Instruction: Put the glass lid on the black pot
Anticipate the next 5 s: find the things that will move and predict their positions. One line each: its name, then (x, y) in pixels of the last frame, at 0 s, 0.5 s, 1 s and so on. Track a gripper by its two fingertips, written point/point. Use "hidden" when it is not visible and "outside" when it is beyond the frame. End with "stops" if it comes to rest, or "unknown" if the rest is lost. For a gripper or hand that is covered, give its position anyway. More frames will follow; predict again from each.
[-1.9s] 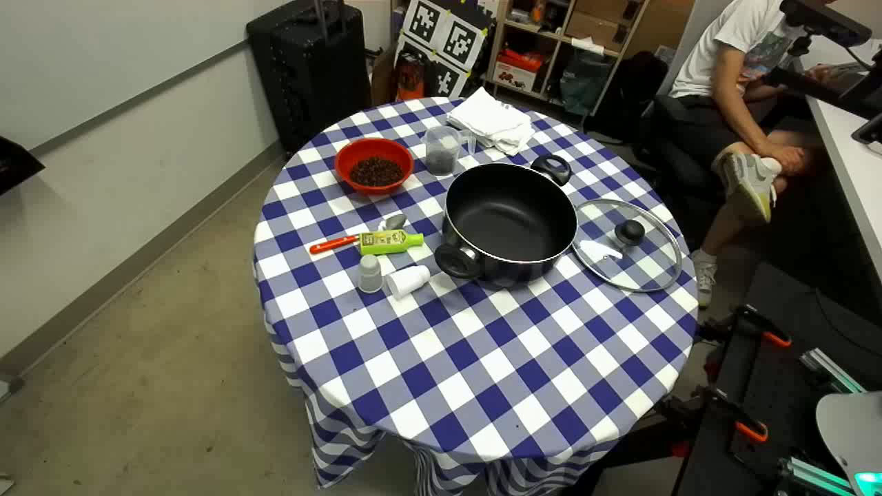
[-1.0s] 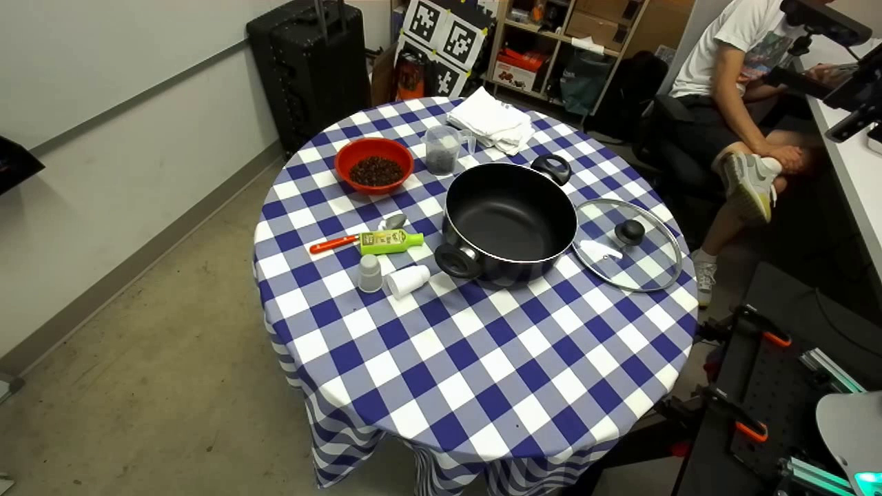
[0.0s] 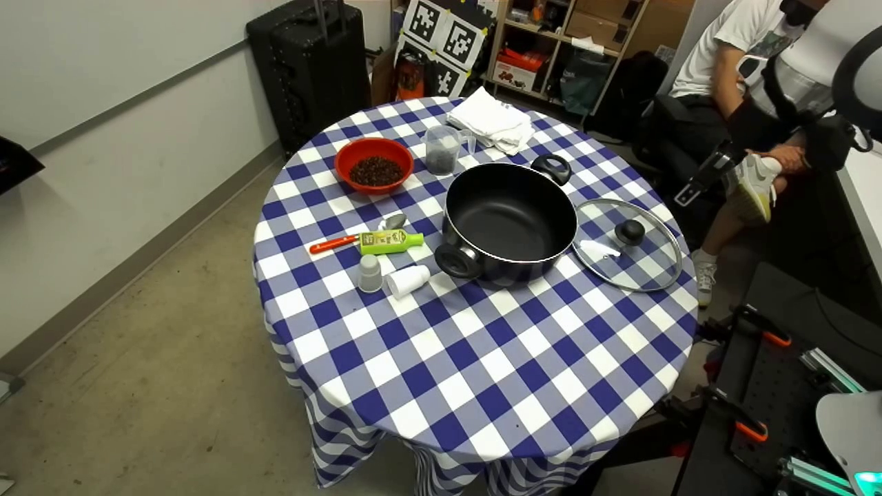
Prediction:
glass lid with black knob: (627, 244) (627, 244) (627, 244) (629, 242) (644, 222) (664, 194) (640, 175) (605, 158) (560, 154) (527, 170) (516, 185)
gripper: (696, 182)/(679, 201) (656, 200)/(638, 221) (641, 216)/(623, 237) (637, 223)/(623, 239) (635, 224)/(625, 235) (669, 186)/(657, 196) (690, 113)/(679, 128) (632, 113)/(625, 136) (569, 124)/(564, 146) (537, 147)/(532, 167) (525, 157)/(521, 177)

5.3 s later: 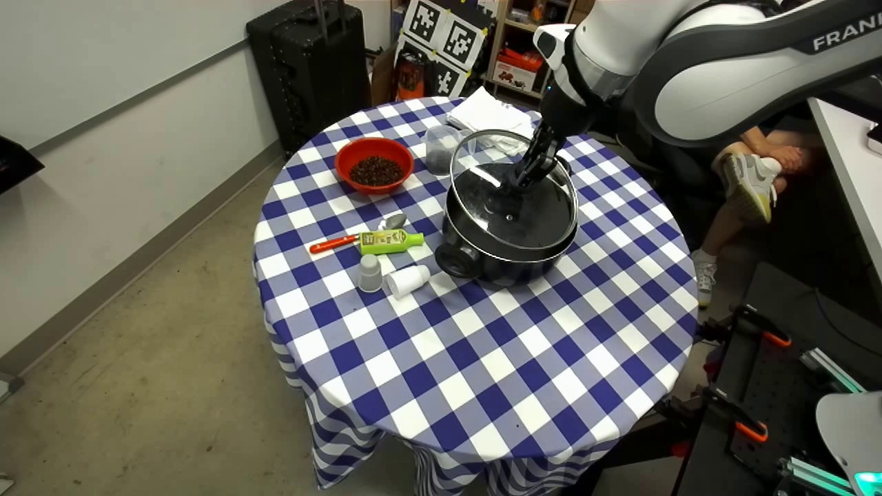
glass lid with black knob: (514, 190) (515, 193) (517, 197) (518, 200) (517, 201) (518, 203) (518, 206) (517, 208) stops
gripper: (524, 164)/(520, 183) (526, 168)/(522, 188) (526, 165)/(524, 186) (525, 173)/(524, 195) (524, 174)/(523, 196) (525, 176)/(525, 198) (523, 178)/(523, 200) (517, 180)/(520, 202) stops

